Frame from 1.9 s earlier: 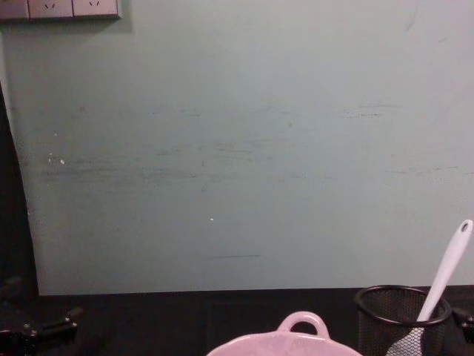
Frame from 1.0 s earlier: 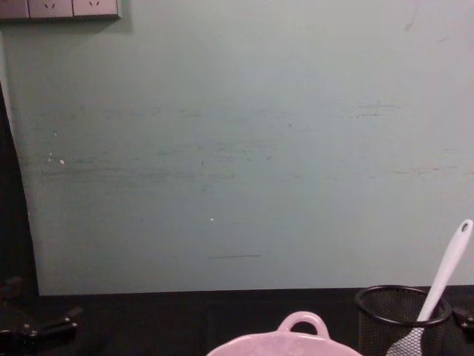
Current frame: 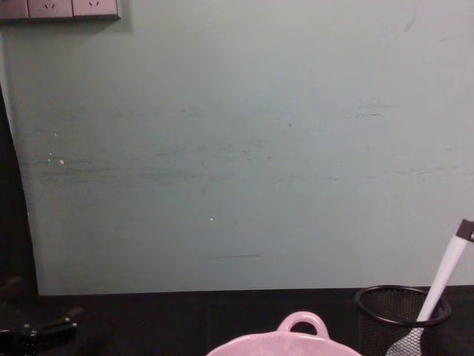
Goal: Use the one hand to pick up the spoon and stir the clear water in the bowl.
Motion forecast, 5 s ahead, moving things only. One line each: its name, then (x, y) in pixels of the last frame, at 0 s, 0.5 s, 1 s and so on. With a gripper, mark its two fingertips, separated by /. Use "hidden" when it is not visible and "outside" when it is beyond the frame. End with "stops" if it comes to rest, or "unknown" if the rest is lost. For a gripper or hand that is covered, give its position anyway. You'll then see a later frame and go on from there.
white silicone spatula: (427, 309) (427, 309) (427, 309) (427, 309) (423, 256) (419, 204) (417, 179) (415, 180) (321, 210) (276, 307) (236, 323)
robot's right gripper: (464, 230)/outside (439, 216)/(472, 255) (436, 216)/(461, 243) (453, 222)/(462, 232) (451, 198)/(456, 201) (422, 101)/(427, 102) (420, 75)/(426, 75) (420, 75)/(426, 76) (321, 84)/(326, 85) (254, 207)/(260, 204) (216, 216)/(222, 214)

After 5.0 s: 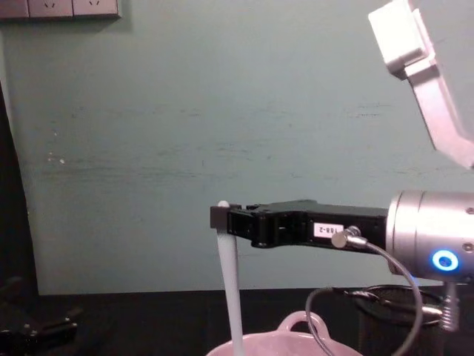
white silicone spatula: (236, 323) (287, 297) (260, 311) (234, 326) (257, 307) (301, 301) (275, 315) (229, 311) (278, 301) (297, 306) (283, 319)
robot's right gripper: (216, 216)/(222, 214) (274, 196)/(279, 195) (283, 206)/(289, 204) (215, 217)/(221, 215) (232, 202)/(237, 200) (291, 196)/(297, 195) (244, 209)/(250, 207) (201, 201)/(208, 200) (263, 195)/(269, 193) (298, 195)/(303, 194) (220, 213)/(226, 211)

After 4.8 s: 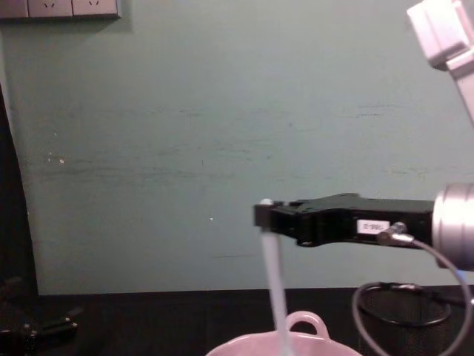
white silicone spatula: (281, 323) (288, 312) (294, 301) (300, 294) (282, 308) (229, 314) (265, 306) (284, 308) (281, 312) (216, 315) (242, 298)
robot's right gripper: (261, 213)/(266, 211) (194, 205)/(200, 202) (236, 196)/(242, 195) (290, 192)/(296, 191) (260, 205)/(266, 203) (192, 201)/(198, 198) (241, 201)/(247, 200) (288, 195)/(294, 194) (250, 216)/(256, 213) (187, 208)/(193, 205) (224, 194)/(229, 193)

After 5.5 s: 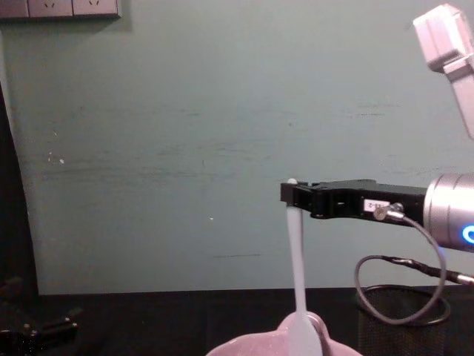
white silicone spatula: (300, 291) (301, 304) (218, 322) (233, 307) (297, 291) (282, 285) (246, 281) (224, 251) (270, 137) (348, 105) (399, 172)
robot's right gripper: (286, 190)/(291, 189) (282, 200)/(287, 198) (195, 208)/(202, 206) (210, 198)/(216, 197) (295, 185)/(300, 184) (288, 199)/(294, 197) (189, 198)/(196, 196) (206, 132)/(213, 131) (262, 8)/(269, 9) outside (406, 68)/(412, 69)

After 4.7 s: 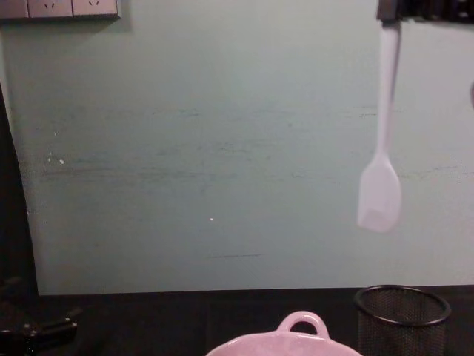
white silicone spatula: (384, 123) (409, 204) (413, 245) (415, 264) (416, 283) (419, 299) (425, 304) (428, 306) stops
robot's right gripper: (386, 11)/(392, 12) (411, 97)/(417, 97) (418, 140)/(424, 141) (426, 175)/(432, 177) (433, 195)/(438, 198) (434, 204)/(446, 212) (467, 217)/outside outside outside outside outside

